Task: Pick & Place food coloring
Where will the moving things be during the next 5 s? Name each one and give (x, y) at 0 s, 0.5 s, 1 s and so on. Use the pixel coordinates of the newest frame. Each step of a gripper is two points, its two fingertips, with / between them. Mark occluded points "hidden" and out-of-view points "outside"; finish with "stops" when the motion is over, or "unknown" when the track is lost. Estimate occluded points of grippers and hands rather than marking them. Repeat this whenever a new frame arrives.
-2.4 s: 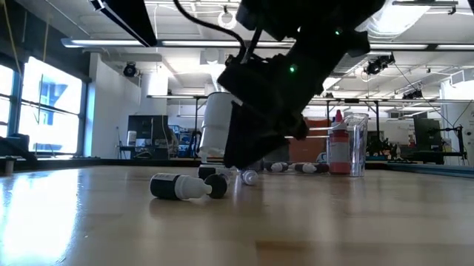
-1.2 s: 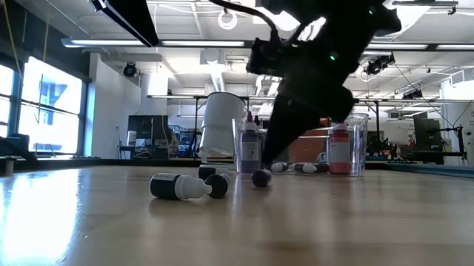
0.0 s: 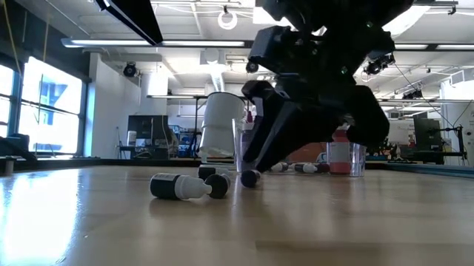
small dark food coloring bottle with white cap: (251, 179) (258, 179) (265, 179) (273, 179) (276, 178) (256, 146) (275, 112) (280, 124) (279, 148) (283, 161) (286, 167)
robot's right gripper: (257, 164)/(246, 156) (258, 166)/(245, 160) (259, 182)/(245, 174) (255, 187)/(247, 182) (263, 190)/(260, 186) (230, 150)/(229, 149) (261, 96)/(264, 93) (277, 131)/(280, 129) (276, 145)/(280, 143) (273, 145)/(276, 143) (264, 105)/(267, 106)

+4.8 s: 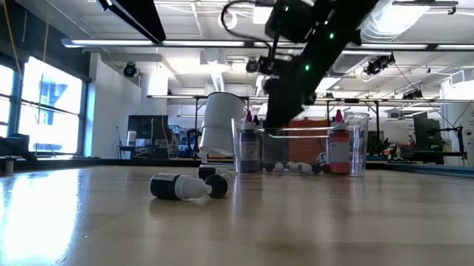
small dark food coloring bottle with white cap: (216, 174) (216, 174) (216, 174) (216, 174) (216, 174) (217, 174) (219, 174) (224, 172) (234, 167) (285, 105) (303, 108)
robot's left gripper: (161, 42)/(164, 41) (166, 71)/(169, 71) (166, 78)/(168, 78) (211, 61)/(209, 55) (216, 117)/(215, 112) (207, 126)/(207, 121) (203, 173)/(201, 172) (215, 179)/(215, 179) (216, 179)/(216, 178) (276, 113)/(278, 111) (296, 103)/(298, 102)
robot's right gripper: (266, 132)/(269, 131) (271, 70)/(272, 74) (313, 52)/(314, 53) (349, 43)/(348, 44) (369, 82)/(368, 82) (360, 42)/(354, 51) (363, 35)/(356, 45) (363, 35)/(356, 45) (363, 35)/(356, 45) (360, 37)/(354, 47) (356, 41)/(352, 50)

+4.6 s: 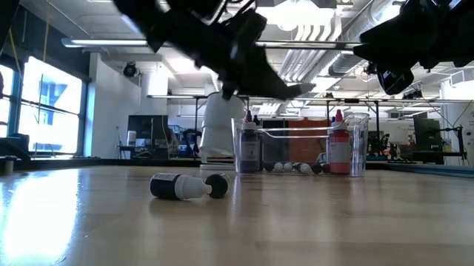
small dark food coloring bottle with white cap: (298, 90) (304, 112) (298, 140) (300, 167) stops
small dark food coloring bottle with white cap: (217, 185) (217, 185) (217, 185) (217, 185) (217, 185) (217, 185) (217, 185) (217, 185) (217, 185) (219, 184) (225, 172)
robot's left gripper: (286, 100)/(288, 98) (296, 116)/(298, 115) (293, 127)/(299, 125) (282, 70)/(285, 61) (199, 6)/outside (151, 39)/(151, 30) (143, 54)/(143, 45) (133, 54)/(131, 44) (144, 49)/(142, 39) (148, 44)/(146, 33) (148, 44)/(146, 33)
robot's right gripper: (360, 37)/(354, 47) (354, 46)/(350, 54) (353, 51)/(349, 59) (350, 38)/(347, 44) outside (244, 4)/(240, 9) (236, 93)/(222, 99) (242, 116)/(224, 118) (224, 150)/(211, 148) (226, 196)/(213, 189) (224, 183)/(219, 182)

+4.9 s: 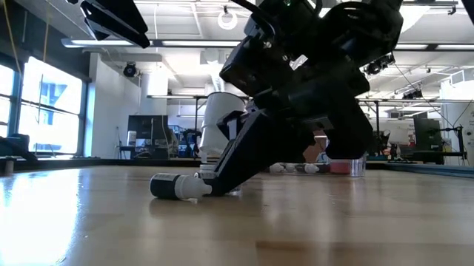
small dark food coloring bottle with white cap: (218, 183) (251, 129) (268, 126) (281, 136) (279, 153) (271, 166) stops
robot's left gripper: (148, 44)/(146, 33) (149, 42)/(147, 31) (151, 40)/(149, 29) (151, 40)/(149, 28) (154, 40)/(154, 29) (165, 36)/(166, 26) (164, 32)/(163, 19) (174, 22)/(174, 6) (148, 26)/(137, 6) (183, 144)/(171, 142) (185, 198)/(173, 203)
robot's right gripper: (222, 193)/(216, 190) (236, 106)/(235, 104) (272, 130)/(273, 127) (280, 129)/(282, 126) (275, 146)/(279, 143) (272, 116)/(273, 115) (292, 15)/(289, 27) (307, 13)/(301, 27) (303, 16)/(299, 28) (302, 15)/(298, 27) (310, 13)/(304, 27)

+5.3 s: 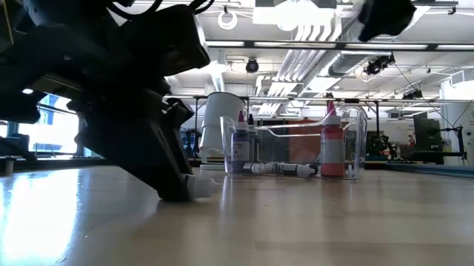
small dark food coloring bottle with white cap: (190, 186) (298, 90) (284, 108) (285, 112) (286, 115) (288, 139) (290, 168) stops
robot's left gripper: (189, 195)/(184, 198) (292, 99)/(295, 100) (283, 114)/(285, 114) (282, 125)/(285, 125) (287, 121)/(289, 121) (280, 106)/(285, 104) (180, 13)/(181, 5) (104, 29)/(91, 18) (103, 22)/(89, 14) (104, 29)/(94, 24) (108, 38)/(98, 34)
robot's right gripper: (371, 17)/(361, 33) (439, 21)/(430, 30) (455, 10)/(439, 18) outside/(461, 10) outside/(461, 9) outside/(449, 6) outside outside outside outside (456, 9)/(428, 20)

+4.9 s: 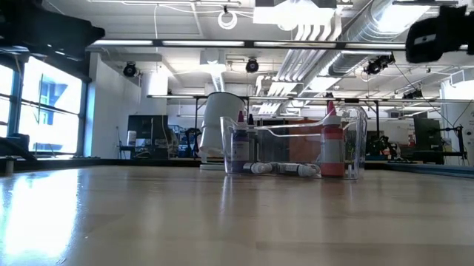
robot's left gripper: (104, 30)/(92, 24) (107, 57)/(98, 53) (109, 62)/(101, 58) stops
robot's right gripper: outside (433, 25)/(410, 36) (401, 42)/(387, 51) stops

